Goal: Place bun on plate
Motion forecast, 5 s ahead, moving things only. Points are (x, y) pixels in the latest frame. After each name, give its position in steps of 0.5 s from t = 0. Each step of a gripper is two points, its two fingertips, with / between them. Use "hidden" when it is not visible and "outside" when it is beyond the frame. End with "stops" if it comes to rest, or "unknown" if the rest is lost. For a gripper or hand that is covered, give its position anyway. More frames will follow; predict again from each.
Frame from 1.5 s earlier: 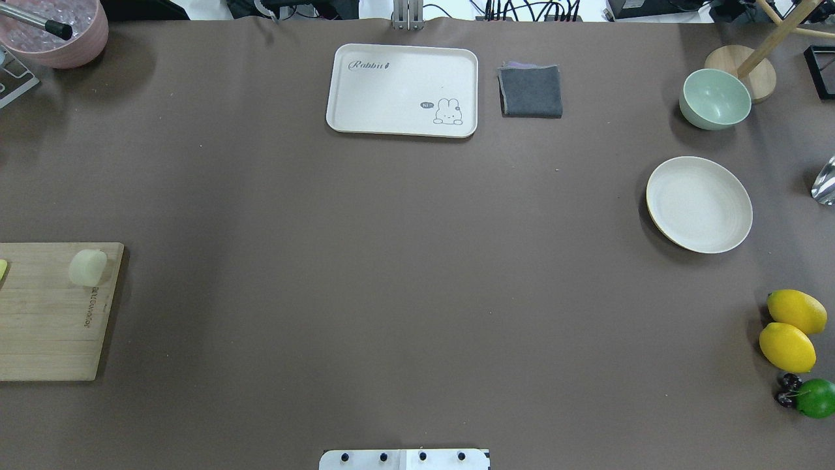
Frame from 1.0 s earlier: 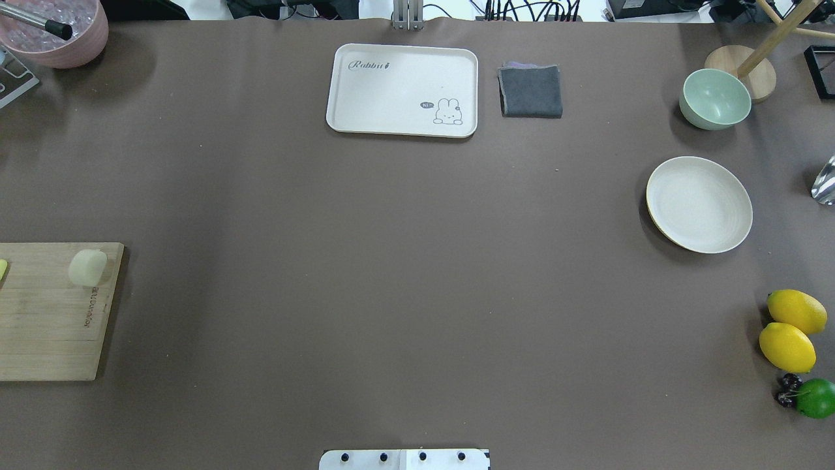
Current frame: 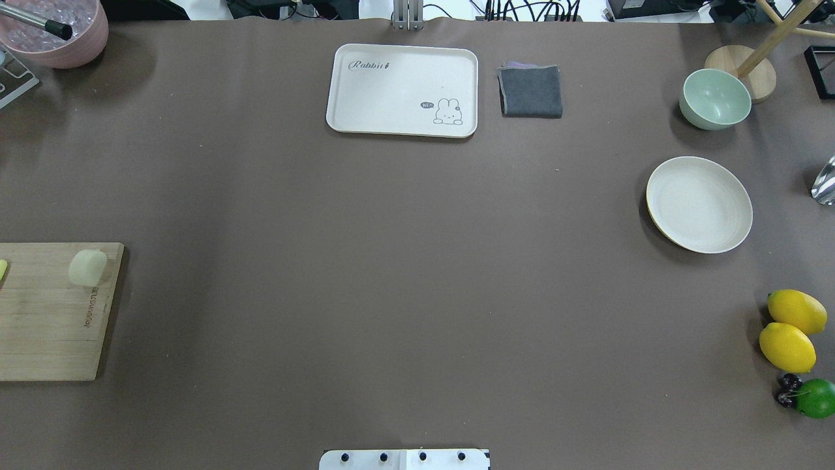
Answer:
round white plate: (699, 205) (699, 205) (699, 205) (699, 205) (699, 205) (699, 205) (699, 205) (698, 205) (687, 204) (624, 192) (561, 180)
robot's right gripper: outside outside outside outside (798, 154)/outside (744, 178)/(787, 174) (720, 196)/(762, 193) (720, 205)/(751, 204) (730, 205)/(734, 205) (720, 192)/(722, 191) (650, 168)/(652, 168)

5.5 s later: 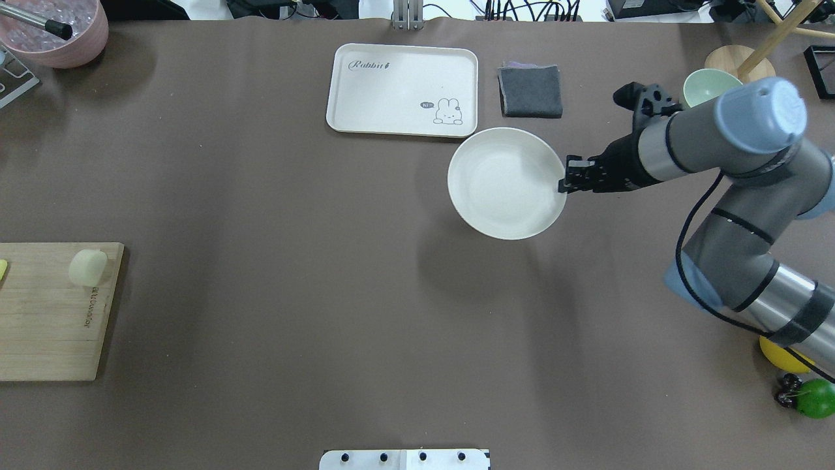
round white plate: (508, 183) (405, 221) (396, 238) (394, 247) stops
pale steamed bun: (89, 268) (89, 268) (89, 268) (89, 268) (89, 268) (89, 268) (89, 268) (91, 264) (93, 261) (100, 248) (172, 187)
robot's left gripper: outside outside outside outside outside/(33, 232) (28, 256)/(77, 259) (55, 264)/(100, 275) (66, 261)/(105, 274) (81, 266)/(96, 271) (91, 247)/(101, 250) (160, 181)/(171, 183)
robot's right gripper: (523, 199)/(525, 200) (456, 224)/(459, 225) (447, 240)/(449, 241) (444, 249)/(446, 249) (441, 248)/(450, 250) (432, 219)/(476, 231) (448, 192)/(494, 207) (463, 182)/(509, 199) (479, 169)/(525, 188) (541, 157)/(590, 172) (683, 166)/(738, 165)

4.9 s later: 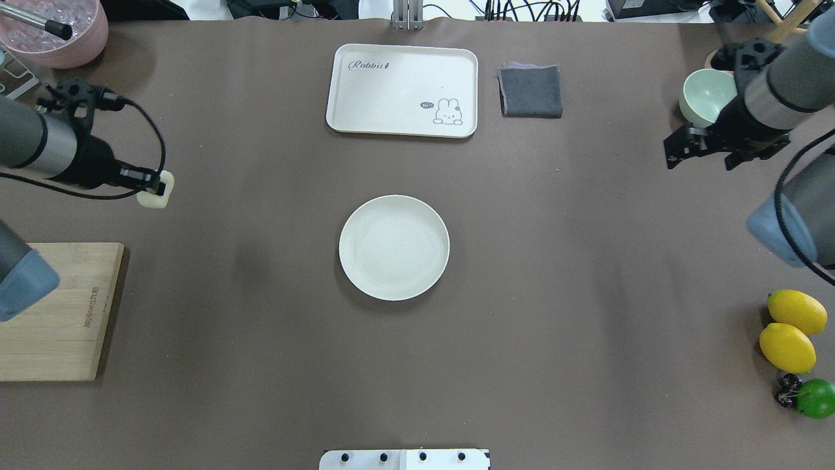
pale steamed bun: (157, 189) (267, 179) (332, 208) (390, 241) (405, 255) stops
robot's left gripper: (148, 191)/(159, 193) (273, 180)/(286, 180) (361, 225)/(374, 225) (398, 249)/(410, 249) (395, 258)/(409, 258) (383, 254)/(408, 255) (358, 219)/(407, 221) (244, 133)/(296, 139) (83, 105)/(138, 106) outside/(17, 94) outside
robot's right gripper: (665, 164)/(719, 165) (795, 179)/outside outside outside outside outside outside outside outside outside outside

